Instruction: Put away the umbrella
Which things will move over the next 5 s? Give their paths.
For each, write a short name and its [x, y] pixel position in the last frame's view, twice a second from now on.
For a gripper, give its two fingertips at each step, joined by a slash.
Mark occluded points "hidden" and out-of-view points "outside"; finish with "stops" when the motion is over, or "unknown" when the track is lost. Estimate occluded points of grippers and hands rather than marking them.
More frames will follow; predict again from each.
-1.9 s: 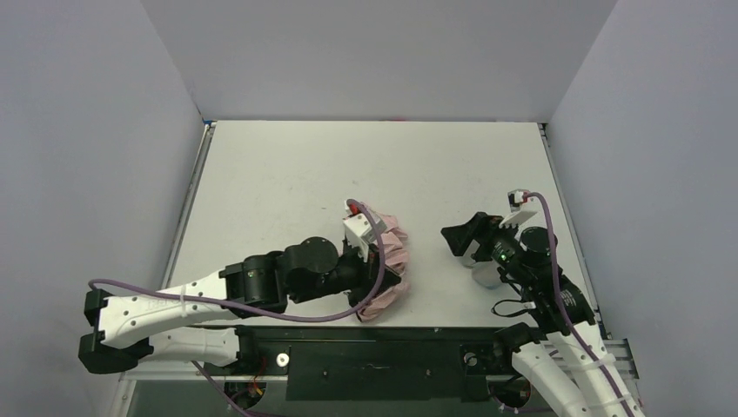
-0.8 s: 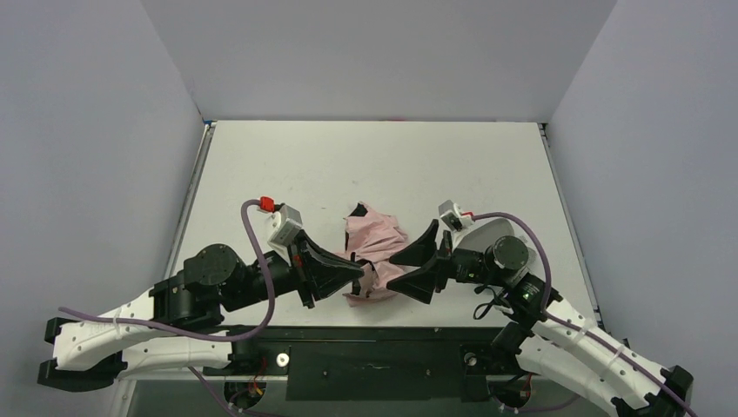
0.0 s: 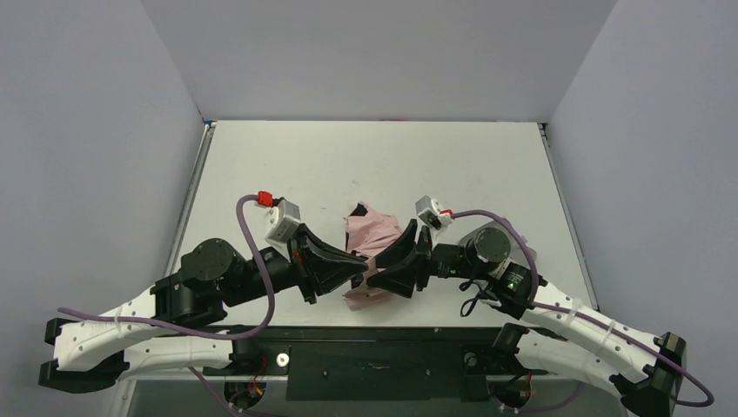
pink folding umbrella: [376, 256] [376, 256] [377, 256] [378, 257] [378, 258] [383, 263] [391, 271] [393, 272] [396, 270] [399, 271] [403, 278]
robot's left gripper: [369, 264]/[369, 264] [365, 251]/[365, 251] [343, 223]/[370, 241] [322, 234]/[355, 241] [329, 247]/[357, 254] [343, 264]/[364, 270] [366, 289]/[387, 299] [345, 272]/[372, 286] [366, 272]/[385, 289] [380, 266]/[396, 284] [389, 269]/[394, 275]
robot's right gripper: [367, 279]/[367, 268] [361, 268]/[361, 268] [369, 248]/[369, 248] [386, 215]/[386, 215] [382, 198]/[382, 198] [383, 223]/[383, 223] [389, 229]/[389, 229] [393, 230]/[393, 230] [396, 235]/[396, 235] [397, 247]/[397, 247] [396, 251]/[396, 251]

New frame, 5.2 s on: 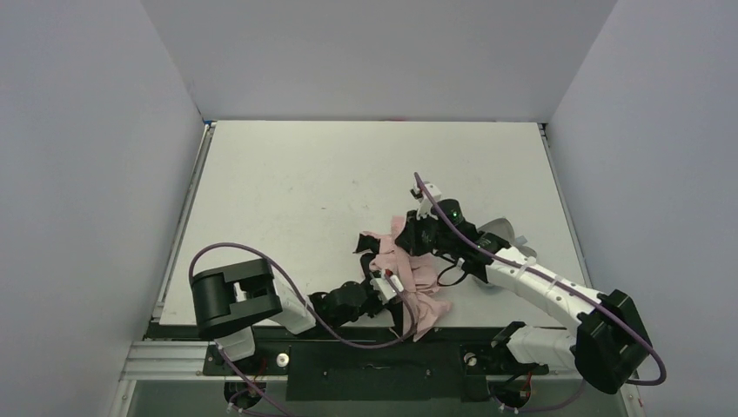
pink folding umbrella: [405, 282] [403, 293] [402, 295] [403, 298] [406, 298] [410, 298] [413, 297] [414, 296] [413, 295] [393, 276] [387, 268]
robot's left gripper: [390, 286]/[394, 293] [389, 300]/[392, 308] [379, 294]/[390, 312] [365, 287]/[387, 312] [349, 269]/[372, 287] [367, 285]/[384, 301] [380, 289]/[400, 307] [397, 284]/[420, 301] [404, 295]/[406, 297] [377, 278]/[379, 281] [376, 274]/[377, 277]
robot's right gripper: [396, 241]/[396, 241] [379, 235]/[379, 235] [386, 259]/[386, 259] [385, 259]/[385, 259] [384, 259]/[384, 259] [384, 259]/[384, 259] [383, 259]/[383, 259] [381, 261]/[381, 261] [383, 264]/[383, 264] [373, 232]/[373, 232] [362, 214]/[362, 214]

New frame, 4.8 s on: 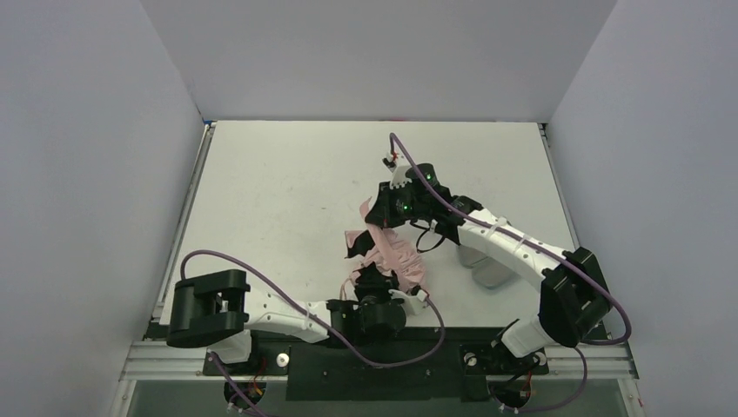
pink folding umbrella: [386, 265] [389, 274] [392, 284] [392, 282] [390, 281] [388, 283] [386, 286] [385, 286] [386, 286] [392, 287] [406, 286]
robot's left gripper: [374, 269]/[376, 273] [379, 284]/[380, 287] [381, 288]/[382, 291] [375, 267]/[376, 269] [367, 265]/[374, 283] [356, 267]/[365, 294] [348, 275]/[365, 306] [349, 269]/[372, 293] [354, 269]/[377, 287] [362, 287]/[384, 304] [385, 291]/[387, 292]
robot's right gripper: [366, 219]/[366, 219] [368, 239]/[368, 239] [378, 267]/[378, 267] [381, 251]/[381, 251] [382, 255]/[382, 255] [380, 256]/[380, 256] stops

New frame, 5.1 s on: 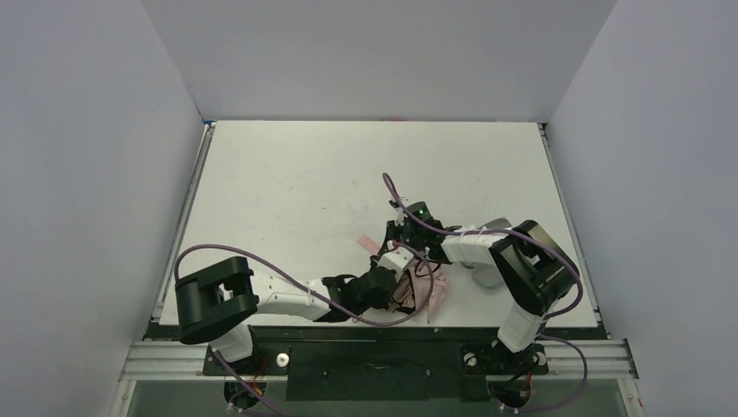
pink folding umbrella: [409, 286] [403, 286] [399, 283] [397, 282] [397, 284] [397, 285] [394, 285] [399, 285] [402, 283] [411, 276] [406, 268]
robot's left gripper: [392, 286]/[392, 286] [374, 274]/[374, 275] [384, 279]/[384, 279] [385, 285]/[385, 285] [381, 272]/[384, 291] [374, 277]/[379, 309] [359, 272]/[383, 298] [369, 276]/[393, 295] [377, 272]/[399, 293] [397, 272]/[400, 275] [391, 269]/[394, 272]
robot's right gripper: [378, 256]/[378, 256] [378, 235]/[378, 235] [374, 219]/[374, 219] [378, 258]/[378, 258] [376, 260]/[376, 260] [376, 259]/[376, 259] [376, 259]/[376, 259] [376, 258]/[376, 258] [376, 258]/[376, 258] [374, 255]/[374, 255] [374, 247]/[374, 247]

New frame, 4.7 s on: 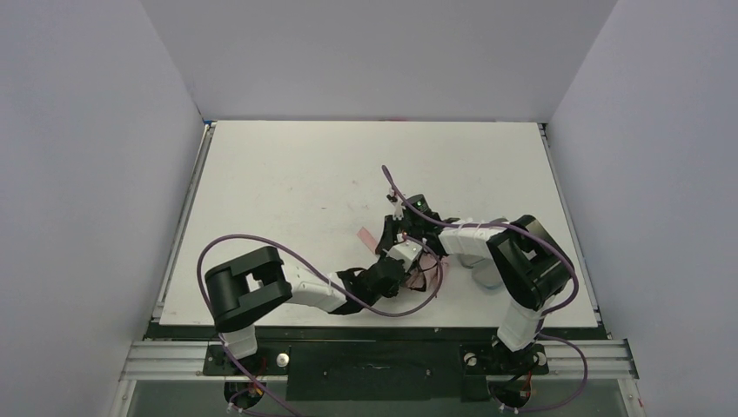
pink folding umbrella: [411, 273] [401, 264] [397, 277] [396, 288] stops
robot's left gripper: [398, 269]/[402, 271] [385, 268]/[387, 272] [383, 279]/[383, 282] [383, 289]/[383, 292] [375, 286]/[376, 298] [367, 288]/[371, 318] [372, 287]/[387, 323] [345, 258]/[372, 281] [356, 262]/[381, 282] [369, 276]/[390, 295] [389, 295]/[394, 300]
robot's right gripper: [375, 253]/[375, 253] [373, 239]/[373, 239] [369, 239]/[369, 239] [373, 269]/[373, 269] stops

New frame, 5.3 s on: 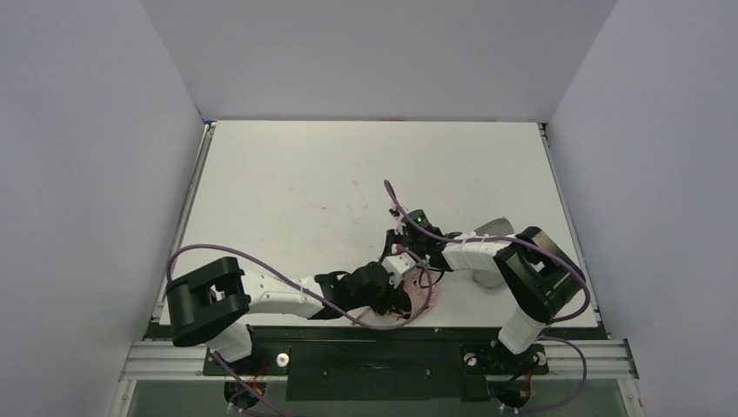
pink folding umbrella: [401, 294] [399, 285] [396, 281] [390, 280] [389, 281] [390, 281] [389, 283] [385, 285] [388, 285] [390, 284] [395, 282]
robot's left gripper: [394, 295]/[396, 298] [384, 290]/[386, 294] [379, 280]/[381, 283] [380, 283]/[382, 286] [375, 274]/[383, 293] [372, 272]/[386, 299] [371, 276]/[391, 307] [353, 261]/[377, 288] [357, 267]/[376, 290] [379, 285]/[385, 292] [375, 279]/[379, 284]
robot's right gripper: [378, 266]/[378, 266] [375, 242]/[375, 242] [371, 230]/[371, 230] [369, 256]/[369, 256] [369, 258]/[369, 258] [369, 258]/[369, 258] [369, 258]/[369, 258] [368, 258]/[368, 258] [368, 258]/[368, 258] [368, 258]/[368, 258] [370, 252]/[370, 252]

